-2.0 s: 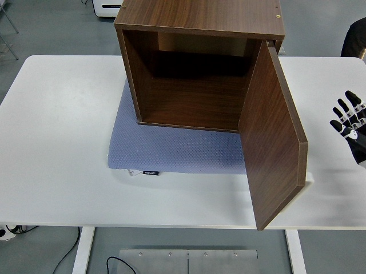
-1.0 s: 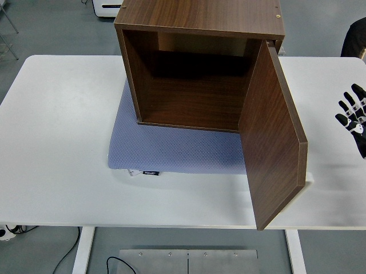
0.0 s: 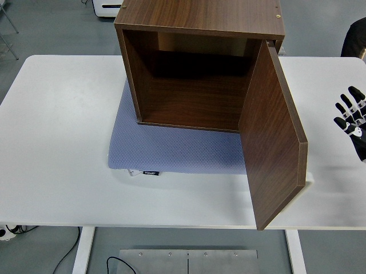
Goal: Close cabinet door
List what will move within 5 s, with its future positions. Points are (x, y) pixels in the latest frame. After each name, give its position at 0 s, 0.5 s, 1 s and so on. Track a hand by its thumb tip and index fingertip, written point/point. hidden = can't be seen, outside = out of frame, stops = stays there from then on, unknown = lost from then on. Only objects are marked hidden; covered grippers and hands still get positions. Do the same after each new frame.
wooden cabinet door with white handle: (273, 138) (273, 138) (273, 138) (273, 138) (270, 139) (256, 140) (220, 117) (201, 103) stops
black and white robot hand: (335, 119)/(349, 87) (322, 126)/(332, 91) (304, 139)/(307, 98) (296, 151)/(293, 107) (285, 160)/(281, 114) (267, 164)/(266, 117) (255, 165)/(249, 113) (247, 168)/(237, 112) (232, 176)/(221, 118) (218, 175)/(204, 114) (207, 174)/(191, 111)

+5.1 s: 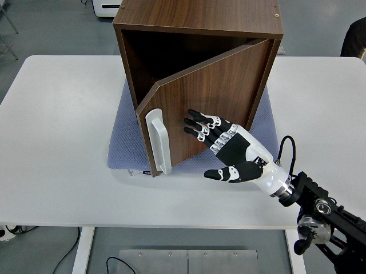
wooden cabinet door with white handle: (201, 102) (200, 101) (198, 96) (198, 95) (197, 93) (196, 89) (196, 87) (197, 83) (198, 81) (198, 79) (198, 77)
black and white robot hand: (205, 174)/(189, 111) (194, 170)/(179, 110) (190, 160)/(178, 101) (174, 165)/(160, 103) (170, 157)/(158, 96) (166, 145)/(158, 84) (162, 140)/(156, 79) (159, 129)/(156, 71) (153, 120)/(151, 67) (156, 107)/(153, 59) (159, 103)/(158, 56)

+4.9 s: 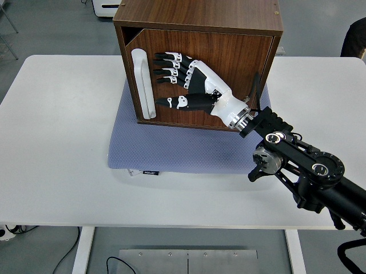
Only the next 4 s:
black and white robot hand: (156, 101)/(155, 55) (172, 111)/(170, 59) (197, 122)/(193, 67) (221, 137)/(217, 81) (253, 143)/(252, 90) (285, 142)/(291, 97) (305, 146)/(316, 108) (320, 148)/(333, 116) (337, 140)/(351, 113)

